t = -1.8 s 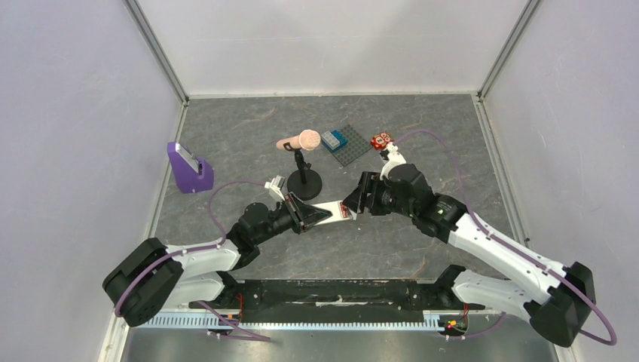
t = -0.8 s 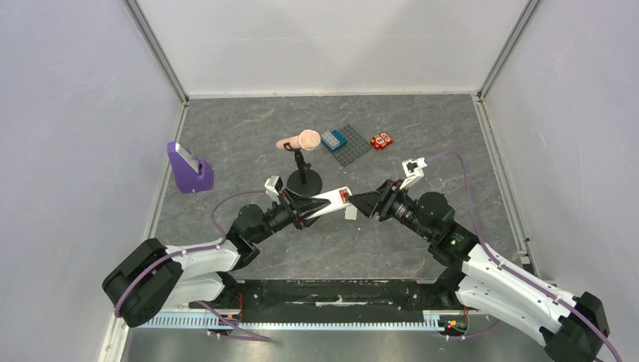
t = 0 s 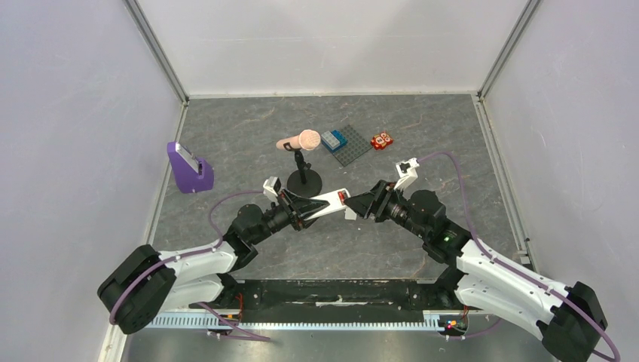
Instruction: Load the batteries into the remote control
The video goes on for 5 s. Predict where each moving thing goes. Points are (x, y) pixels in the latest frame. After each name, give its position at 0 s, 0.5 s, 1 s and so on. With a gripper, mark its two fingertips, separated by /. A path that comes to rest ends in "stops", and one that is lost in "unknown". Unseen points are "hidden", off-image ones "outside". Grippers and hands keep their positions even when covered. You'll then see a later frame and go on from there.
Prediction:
white remote control: (327, 203) (326, 206) (326, 206) (326, 206) (328, 209) (321, 213) (310, 213) (301, 212) (297, 211) (298, 211) (302, 215)
robot's left gripper: (329, 205)/(328, 202) (328, 207)/(327, 205) (328, 208)/(327, 205) (327, 207)/(327, 204) (329, 210)/(329, 208) (322, 214)/(324, 214) (309, 218)/(312, 218) (300, 214)/(303, 213) (298, 213)/(300, 212) (298, 213)/(301, 212) (303, 215)/(306, 214)
robot's right gripper: (345, 199)/(356, 199) (346, 200)/(356, 200) (346, 201)/(351, 200) (346, 201)/(349, 201) (344, 203)/(348, 204) (343, 202)/(357, 201) (349, 204)/(367, 193) (353, 216)/(359, 196) (353, 220)/(357, 201) (353, 217)/(356, 205) (356, 225)/(359, 213)

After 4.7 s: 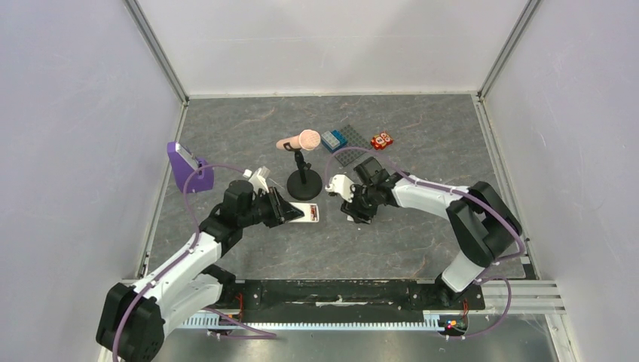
white remote control: (299, 212) (306, 218) (317, 228) (318, 229) (318, 229) (318, 230) (318, 229) (318, 228) (320, 226) (323, 222) (323, 212)
small white battery cover: (351, 216) (344, 225) (335, 233) hidden hidden hidden hidden hidden hidden (339, 226) (341, 214)
robot's left gripper: (300, 214)/(302, 213) (306, 220)/(308, 219) (314, 229)/(316, 228) (315, 230)/(317, 230) (316, 230)/(318, 230) (317, 231)/(319, 231) (318, 229)/(320, 229) (320, 228)/(322, 227) (322, 226)/(324, 226) (322, 224)/(324, 224) (323, 213)/(324, 212)
robot's right gripper: (356, 220)/(359, 208) (348, 232)/(351, 218) (336, 240)/(339, 226) (336, 240)/(339, 226) (335, 240)/(339, 226) (334, 241)/(337, 227) (335, 240)/(338, 226) (333, 240)/(338, 221) (333, 236)/(341, 212) (336, 219)/(354, 194) (342, 201)/(364, 192)

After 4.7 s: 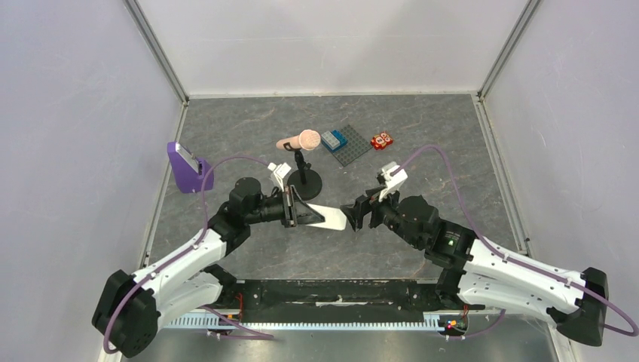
white remote control: (323, 216) (323, 208) (323, 203) (324, 204) (324, 203) (322, 200) (321, 194) (322, 204) (321, 215) (316, 226) (315, 227)
small white battery cover: (339, 219) (342, 209) (343, 203) (344, 204) (343, 203) (341, 200) (339, 193) (341, 207) (340, 221) (335, 233) (332, 236)
robot's left gripper: (322, 218)/(324, 218) (324, 208)/(325, 207) (324, 205)/(324, 204) (325, 205)/(325, 205) (325, 206)/(325, 205) (324, 203)/(324, 202) (324, 195)/(324, 194) (327, 207)/(328, 207) (323, 217)/(324, 218) (317, 229)/(318, 232) (317, 230)/(317, 233)
robot's right gripper: (341, 206)/(364, 191) (337, 202)/(355, 195) (340, 202)/(348, 198) (341, 202)/(345, 201) (342, 203)/(345, 202) (337, 201)/(340, 200) (333, 192)/(335, 192) (339, 208)/(350, 201) (332, 217)/(343, 198) (334, 234)/(337, 217) (331, 235)/(331, 230)

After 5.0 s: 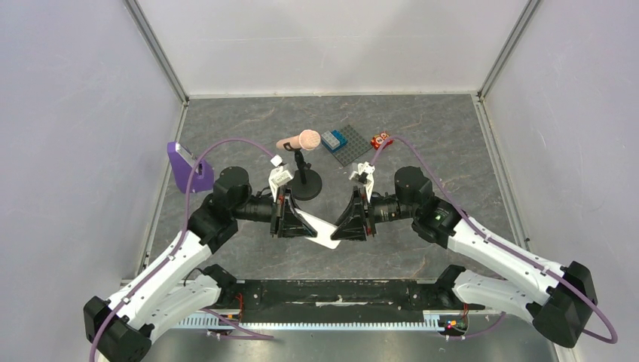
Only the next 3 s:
white remote control: (313, 228) (342, 202) hidden hidden hidden (405, 200) (405, 200)
robot's left gripper: (317, 230)/(317, 233) (314, 212)/(320, 224) (274, 195)/(293, 197) (272, 196)/(291, 197) (271, 196)/(291, 197) (250, 194)/(271, 190) (228, 195)/(249, 192)
robot's right gripper: (331, 235)/(331, 229) (334, 225)/(335, 221) (397, 195)/(401, 194) (416, 204)/(420, 203) (401, 211)/(410, 208) (401, 189)/(429, 191) (471, 170)/(503, 186)

